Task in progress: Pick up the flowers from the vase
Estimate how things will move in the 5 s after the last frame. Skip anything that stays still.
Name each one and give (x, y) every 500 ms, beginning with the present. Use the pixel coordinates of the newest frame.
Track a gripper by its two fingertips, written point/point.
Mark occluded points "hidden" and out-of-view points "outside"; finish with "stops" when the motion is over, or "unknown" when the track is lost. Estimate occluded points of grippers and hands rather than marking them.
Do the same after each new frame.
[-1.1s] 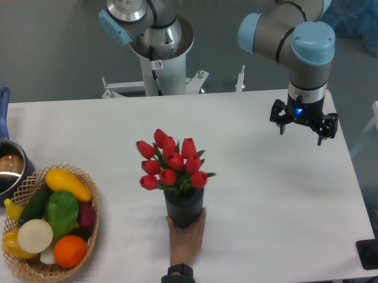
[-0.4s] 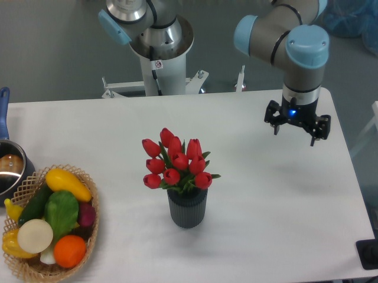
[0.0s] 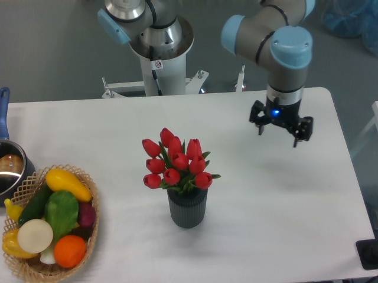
red tulip bouquet: (180, 167) (180, 167) (180, 167) (180, 167) (180, 167) (177, 168) (176, 169) (178, 169) (180, 166) (181, 159) (182, 145)
gripper: (293, 143)/(262, 133) (261, 152)/(230, 138) (242, 158)/(211, 142) (236, 166)/(205, 149) (223, 174)/(193, 154) (210, 181)/(181, 159) (201, 184)/(172, 160) (195, 180)/(184, 171) (193, 174)/(190, 172) (191, 166)/(188, 164) (192, 153)/(188, 150)

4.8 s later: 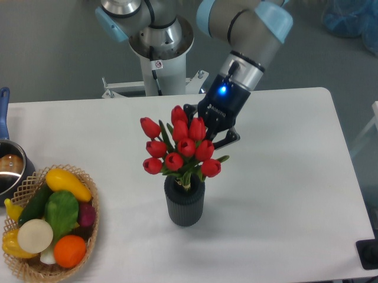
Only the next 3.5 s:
red tulip bouquet: (182, 151) (183, 133) (184, 121) (197, 111) (231, 104) (265, 101) (288, 127) (279, 166)
gripper: (192, 158)/(189, 156) (188, 143)/(184, 141) (188, 134)/(183, 132) (198, 124)/(193, 122) (239, 114)/(234, 112) (266, 111)/(264, 110) (292, 130)/(289, 130) (287, 152)/(283, 151)

